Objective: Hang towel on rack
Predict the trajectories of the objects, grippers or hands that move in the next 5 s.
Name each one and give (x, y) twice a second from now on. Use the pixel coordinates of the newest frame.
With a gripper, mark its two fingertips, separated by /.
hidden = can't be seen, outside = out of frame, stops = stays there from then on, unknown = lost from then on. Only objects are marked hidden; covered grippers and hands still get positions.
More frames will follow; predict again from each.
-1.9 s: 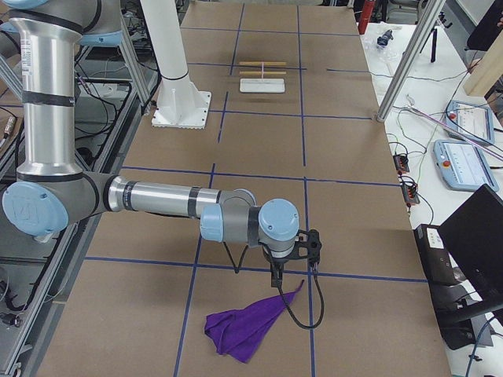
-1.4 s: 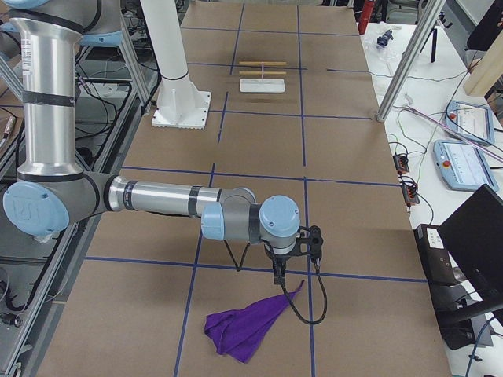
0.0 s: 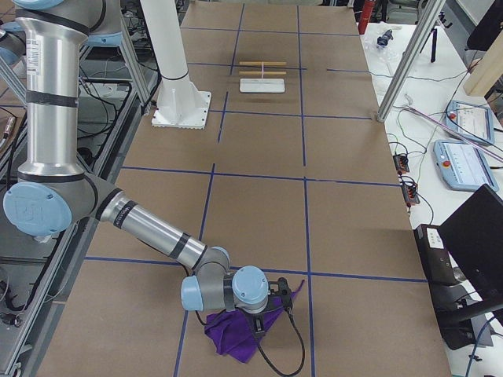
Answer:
purple towel: (246, 326) (246, 326) (246, 326) (248, 323) (257, 314) (266, 304) (283, 290) (298, 249) (311, 197) (325, 146) (319, 102)
robot's left gripper: outside outside outside outside outside outside outside outside outside/(296, 1) (306, 9)/(303, 13) (312, 23)/(312, 25)
robot's right gripper: (255, 298)/(260, 327) (243, 305)/(248, 334) (236, 315)/(240, 344) (235, 318)/(239, 345) (239, 319)/(242, 337) (254, 304)/(255, 309) (280, 289)/(281, 291) (313, 252)/(314, 254) (330, 202)/(331, 204) (333, 145)/(333, 147) (320, 93)/(320, 95)

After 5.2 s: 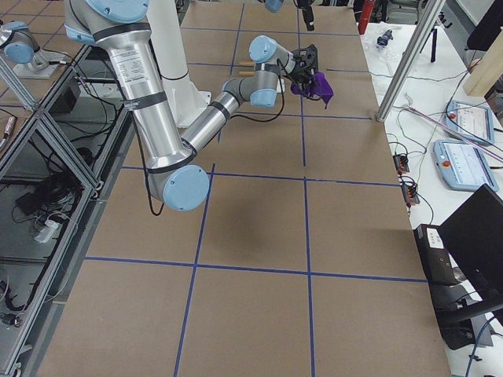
purple towel: (314, 86) (299, 67) (289, 59) (286, 55) (285, 52) (283, 50) (281, 48) (279, 47) (282, 51) (294, 61) (292, 62)
robot's left gripper: (310, 31)/(312, 31) (299, 46)/(307, 43) (292, 53)/(304, 49) (289, 55)/(304, 51) (283, 59)/(298, 55) (282, 60)/(297, 56) (288, 60)/(291, 59) (288, 58)/(289, 58) (288, 57)/(289, 57) (291, 54)/(291, 54) (295, 50)/(295, 50)
robot's right gripper: (313, 80)/(313, 82) (297, 60)/(297, 62) (282, 52)/(283, 54) (282, 45)/(282, 47) (282, 44)/(282, 46) (278, 43)/(278, 44) (277, 41)/(277, 42) (276, 39)/(277, 42) (270, 31)/(272, 48) (257, 29)/(260, 51) (245, 45)/(249, 67)

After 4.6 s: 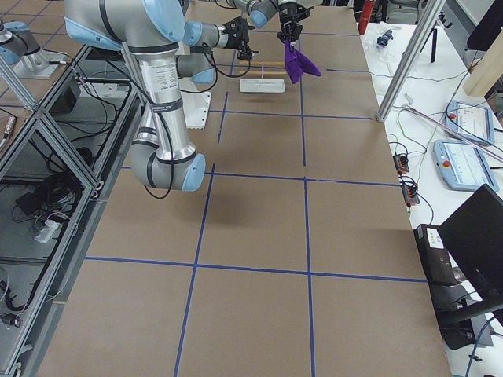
purple towel: (298, 64) (289, 61) (281, 59) (275, 63) (270, 68) (265, 73) (262, 70) (260, 68) (258, 67) (259, 69) (260, 72)
robot's left gripper: (292, 52)/(293, 52) (295, 49)/(295, 49) (291, 41)/(291, 41) (285, 41)/(286, 41) (276, 56)/(276, 56) (272, 59)/(273, 59) (270, 57)/(271, 57) (267, 47)/(267, 47) (266, 46)/(266, 46) (266, 50)/(267, 50) (264, 51)/(269, 53)
robot's right gripper: (253, 32)/(256, 54) (244, 51)/(248, 73) (253, 83)/(257, 102) (269, 120)/(274, 136) (280, 154)/(288, 172) (281, 186)/(289, 207) (273, 206)/(281, 229) (267, 212)/(274, 236) stops

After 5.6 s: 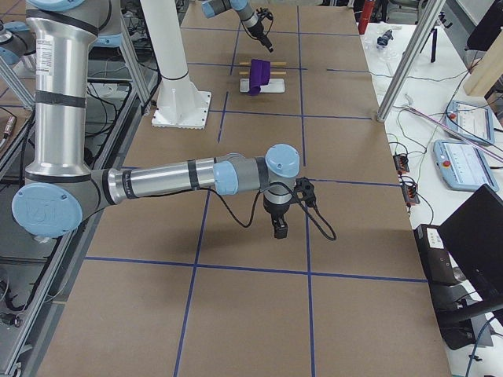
robot's left gripper: (265, 45)/(271, 51) (278, 31)/(282, 39) (291, 13)/(290, 23) outside/(292, 4) outside outside stops
robot's right gripper: (270, 212)/(277, 235) (273, 212)/(280, 236) (272, 216)/(278, 241) (269, 221)/(273, 248) (268, 224)/(271, 251) (266, 234)/(267, 261) (264, 240)/(265, 267) (268, 244)/(267, 272) (274, 240)/(274, 269) stops

